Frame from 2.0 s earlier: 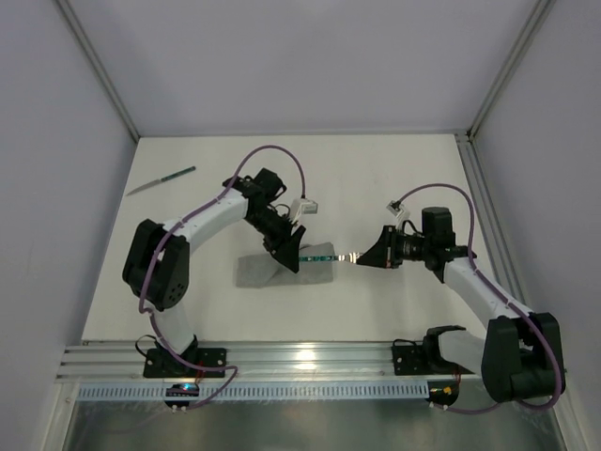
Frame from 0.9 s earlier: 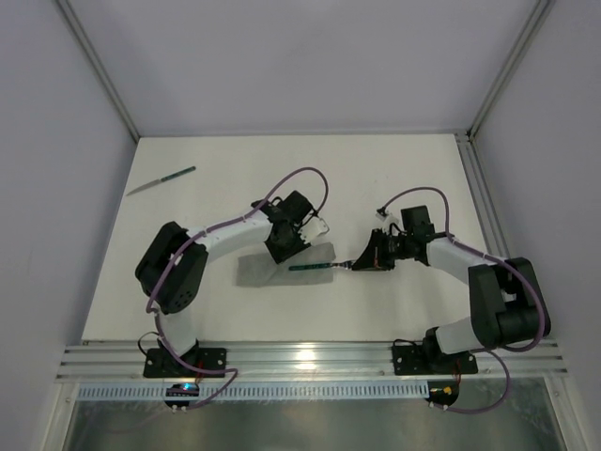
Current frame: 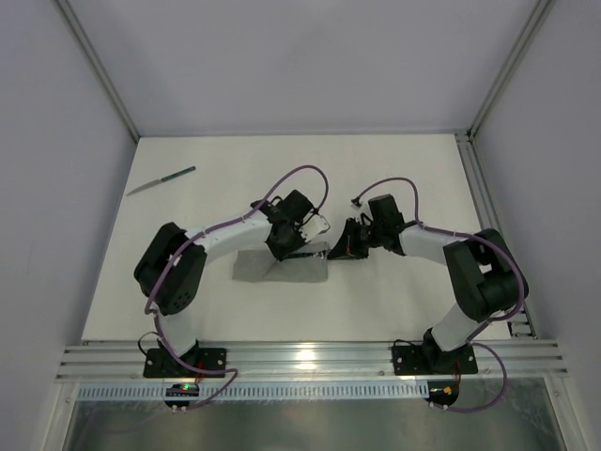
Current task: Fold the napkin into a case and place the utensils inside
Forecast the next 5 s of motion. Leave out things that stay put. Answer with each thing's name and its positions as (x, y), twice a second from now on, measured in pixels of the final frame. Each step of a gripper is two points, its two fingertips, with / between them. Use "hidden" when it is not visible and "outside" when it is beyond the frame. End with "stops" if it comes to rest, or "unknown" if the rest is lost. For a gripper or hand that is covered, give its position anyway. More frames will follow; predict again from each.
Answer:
grey cloth napkin: (281, 264) (278, 264) (274, 265) (273, 265) stops
green-handled fork: (306, 255) (301, 254) (299, 255) (302, 257) (302, 257) (302, 257) (296, 258) (285, 260) (278, 261) stops
robot's left gripper: (282, 256)/(282, 256) (282, 256)/(282, 256) (277, 257)/(279, 259) (274, 253)/(278, 260) (240, 235)/(243, 238) (215, 267)/(216, 268) (219, 272)/(220, 273) (220, 274)/(221, 274) (219, 272)/(222, 274) (189, 208)/(205, 215) (170, 172)/(191, 175)
robot's right gripper: (329, 257)/(329, 257) (322, 257)/(322, 257) (316, 257)/(321, 259) (323, 254)/(340, 256) (357, 252)/(357, 252) (339, 256)/(339, 256) (336, 261)/(336, 261) (318, 260)/(318, 260) (316, 263)/(316, 263) (317, 250)/(328, 245) (322, 241)/(335, 236)

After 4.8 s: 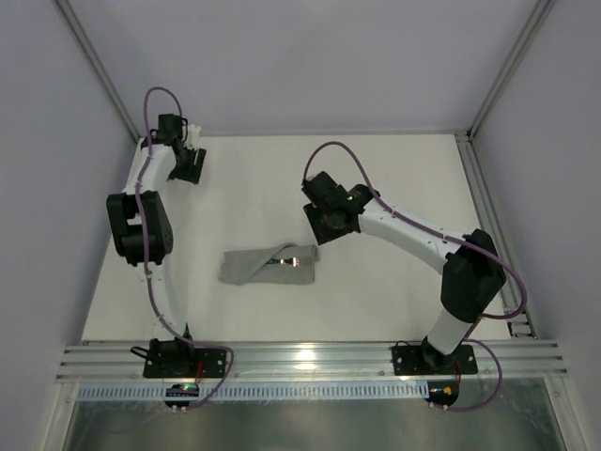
green-handled knife: hidden (161, 179) (161, 181) (170, 191) (193, 199) (223, 188) (250, 179) (265, 183) (279, 188) (289, 195) (287, 206)
robot's left gripper: (175, 179)/(196, 183) (158, 162)/(185, 168) (157, 175)/(173, 176) (176, 188)/(176, 188) (192, 190)/(192, 190) (236, 177)/(236, 177) (252, 176)/(252, 176) (252, 179)/(253, 179) (245, 179)/(254, 193) (243, 174)/(257, 190) (258, 177)/(270, 187)
robot's right gripper: (321, 239)/(334, 234) (328, 250)/(341, 244) (332, 250)/(344, 245) (333, 248)/(346, 242) (321, 237)/(334, 232) (293, 213)/(309, 197) (274, 177)/(280, 162) (261, 168)/(262, 158) (257, 171)/(257, 170) (285, 187)/(287, 186) (277, 200)/(279, 198)

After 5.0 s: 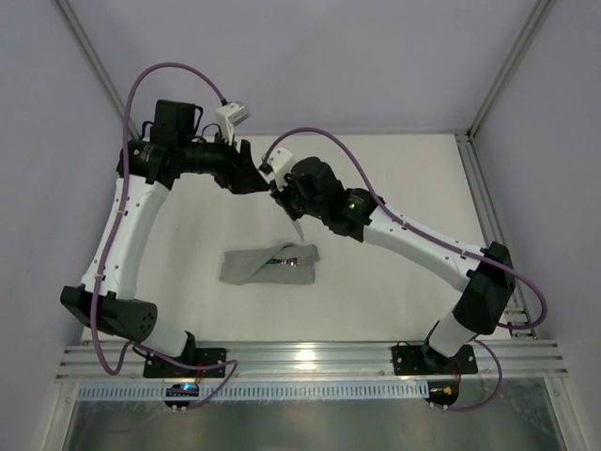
green-handled knife: (286, 208) (276, 207) (271, 206) (266, 213) (253, 214) (266, 210) (267, 210) (275, 212) (300, 234) (326, 256) (326, 252)
robot's left gripper: (258, 177)/(270, 187) (257, 168)/(268, 174) (263, 175)/(273, 182) (268, 188)/(268, 188) (239, 187)/(240, 187) (244, 178)/(244, 178) (244, 179)/(244, 179) (237, 196)/(245, 193) (224, 206)/(237, 204) (217, 245)/(229, 245) (224, 257)/(232, 258)
robot's right gripper: (278, 200)/(279, 198) (268, 195)/(270, 194) (264, 193)/(266, 192) (262, 202)/(264, 200) (289, 222)/(305, 206) (271, 237)/(286, 220) (276, 227)/(279, 224) (287, 231)/(290, 227) (320, 255)/(321, 250) (345, 267)/(345, 262) (343, 256)/(343, 252)

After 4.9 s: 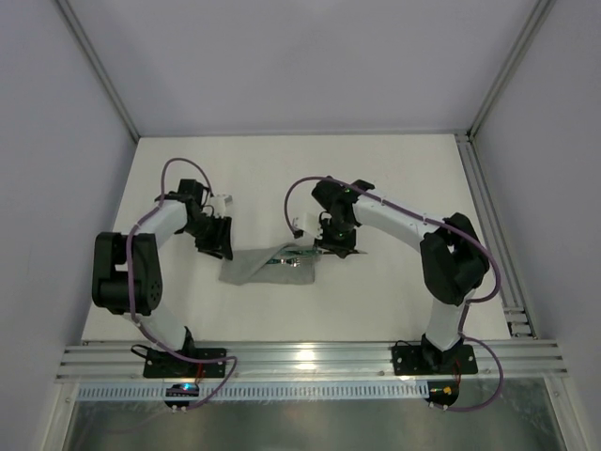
green-handled knife: (326, 252) (321, 253) (306, 250) (298, 254) (298, 256) (298, 256) (293, 256) (285, 256) (275, 256) stops
robot's left gripper: (224, 257)/(232, 258) (227, 256)/(231, 257) (229, 256)/(232, 257) (229, 255)/(232, 256) (228, 255)/(232, 255) (228, 255)/(232, 255) (228, 255)/(232, 255) (228, 255)/(232, 255) (227, 254)/(232, 254) (216, 246)/(224, 249) (216, 259)/(216, 259)
robot's right gripper: (342, 256)/(342, 252) (339, 255)/(339, 251) (321, 254)/(322, 249) (311, 258)/(312, 251) (321, 251)/(325, 240) (359, 270)/(360, 270) (335, 263)/(336, 263) (324, 258)/(325, 258) (312, 258)/(312, 258) (315, 261)/(315, 261) (313, 264)/(313, 263)

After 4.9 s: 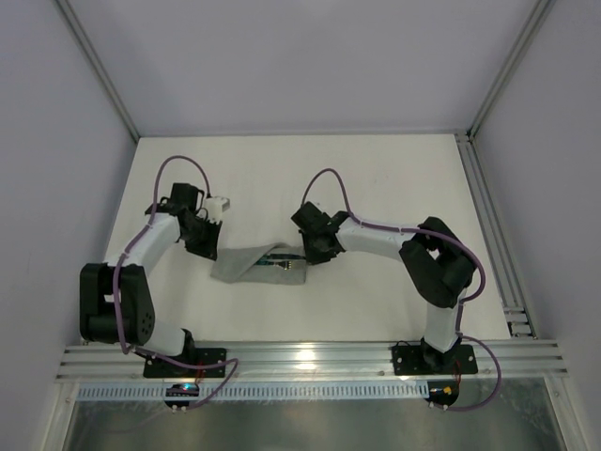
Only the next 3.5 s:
grey cloth napkin: (260, 265) (255, 263) (250, 262) (250, 262) (249, 262) (244, 261) stops
green-handled fork: (269, 263) (264, 261) (259, 259) (259, 259) (258, 259) (253, 258) stops
green-handled knife: (275, 256) (266, 256) (260, 255) (260, 255) (259, 254) (253, 254) stops
robot's left gripper: (216, 258)/(216, 258) (217, 261)/(217, 261) (216, 262)/(216, 262) (204, 243)/(207, 244) (203, 248)/(205, 249) (205, 263)/(205, 263) (199, 265)/(199, 265) (154, 262)/(176, 263)
robot's right gripper: (313, 263)/(313, 263) (303, 259)/(304, 259) (297, 254)/(297, 253) (304, 247)/(305, 246) (300, 255)/(300, 255) (287, 250)/(287, 250) (290, 239)/(300, 236) (350, 182)/(382, 183)

